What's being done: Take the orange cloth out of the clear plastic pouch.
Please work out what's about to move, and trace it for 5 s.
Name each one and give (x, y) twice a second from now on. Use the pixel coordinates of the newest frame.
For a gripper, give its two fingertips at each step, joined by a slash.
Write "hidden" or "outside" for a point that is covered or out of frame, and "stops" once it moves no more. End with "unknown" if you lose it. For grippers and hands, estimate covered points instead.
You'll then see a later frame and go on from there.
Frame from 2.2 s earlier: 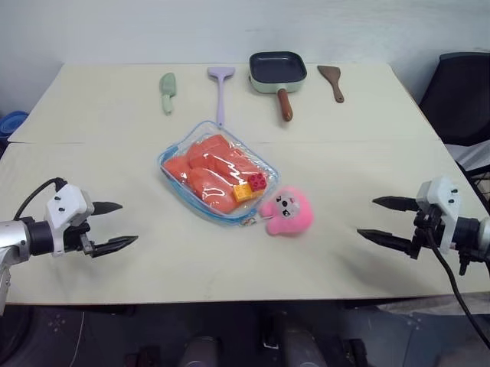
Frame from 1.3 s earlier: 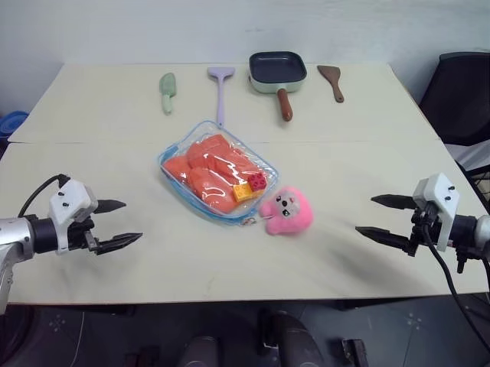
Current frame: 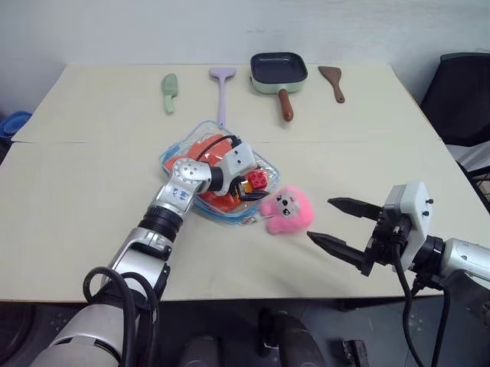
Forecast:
red and yellow toy blocks: (250, 187) (168, 201) (64, 218) (60, 231) (59, 233) hidden hidden (59, 233) (59, 233) hidden (59, 233)
clear plastic pouch with blue trim: (220, 173) (220, 173) (220, 173) (220, 173) (219, 172) (220, 170) (230, 173) (238, 177) stops
orange cloth: (217, 173) (217, 173) (217, 173) (217, 173) (217, 172) (219, 170) (229, 173) (238, 176) stops
pink plush keychain: (288, 211) (288, 211) (288, 211) (288, 211) (288, 211) (288, 210) (299, 211) (312, 212) (315, 211) (315, 214) (306, 231)
left gripper: (258, 170)/(270, 193) (176, 190)/(185, 200) (75, 208)/(81, 211) (68, 181)/(89, 197) (111, 160)/(131, 186) (181, 168)/(183, 188) (201, 190)/(202, 196) (222, 207)/(224, 211) (222, 200)/(225, 210) (220, 186)/(225, 207) (235, 190)/(238, 212)
right gripper: (327, 200)/(306, 232) (304, 199)/(291, 235) (275, 198)/(272, 240) (278, 203)/(275, 242) (287, 204)/(280, 241) (297, 203)/(285, 240) (304, 204)/(289, 242) (321, 205)/(301, 237) (334, 206)/(311, 222) (329, 209)/(315, 214) (318, 224)/(313, 234)

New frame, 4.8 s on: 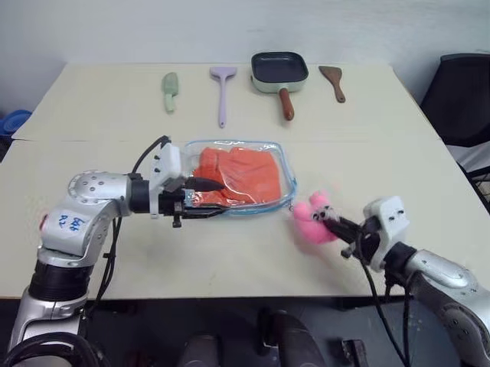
clear plastic pouch with blue trim: (238, 177) (237, 178) (237, 179) (237, 179) (236, 178) (235, 177) (239, 181) (256, 193) (265, 201) stops
orange cloth: (238, 177) (237, 177) (236, 177) (236, 177) (236, 177) (235, 176) (238, 180) (253, 192) (262, 200) stops
pink plush keychain: (316, 219) (293, 236) (271, 244) (273, 243) (273, 243) (269, 238) (243, 229) (193, 223) (170, 221) (181, 223) (183, 223)
left gripper: (226, 187)/(230, 208) (248, 199)/(249, 220) (269, 213)/(268, 235) (277, 230)/(271, 247) (273, 234)/(269, 244) (266, 232)/(264, 236) (238, 224)/(237, 227) (186, 219)/(185, 222) (161, 208)/(162, 215) (165, 166)/(176, 187) (213, 194)/(211, 222)
right gripper: (328, 215)/(322, 221) (302, 226)/(298, 242) (276, 228)/(273, 255) (286, 206)/(282, 243) (291, 179)/(287, 211) (282, 185)/(283, 204) (290, 200)/(293, 206) (312, 210)/(315, 215) (323, 214)/(324, 222) (322, 203)/(312, 233) (311, 211)/(299, 244)

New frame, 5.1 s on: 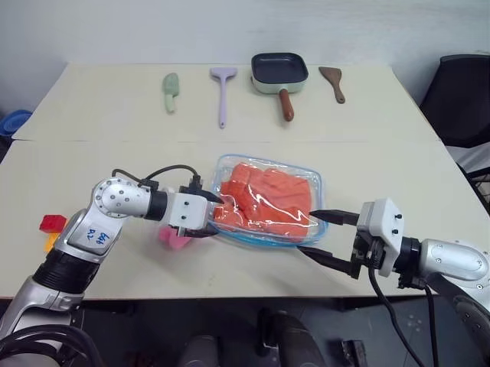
clear plastic pouch with blue trim: (268, 201) (268, 201) (271, 198) (279, 185) (281, 186) (282, 186) (281, 185) (280, 185) (278, 191) (276, 197) (276, 200)
orange cloth: (265, 201) (265, 201) (268, 198) (276, 184) (277, 186) (277, 186) (278, 191) (281, 239) (324, 228) (368, 218) (395, 212)
pink plush keychain: (183, 223) (183, 223) (187, 217) (195, 204) (198, 204) (199, 204) (199, 204) (201, 205) (199, 211) (198, 216) (198, 219)
left gripper: (225, 203)/(220, 232) (237, 212)/(233, 234) (240, 206)/(239, 209) (259, 187)/(259, 191) (263, 189)/(263, 192) (267, 187)/(267, 190) (266, 185)/(266, 188) (260, 180)/(260, 183) (256, 197)/(256, 201) (252, 215)/(253, 218) (250, 222)/(250, 226)
right gripper: (309, 213)/(296, 246) (309, 213)/(296, 246) (305, 217)/(294, 246) (290, 218)/(283, 231) (281, 206)/(268, 217) (282, 206)/(271, 217) (285, 210)/(281, 216) (295, 255)/(297, 265) (342, 242)/(342, 250) (390, 229)/(388, 235) (421, 222)/(418, 229)

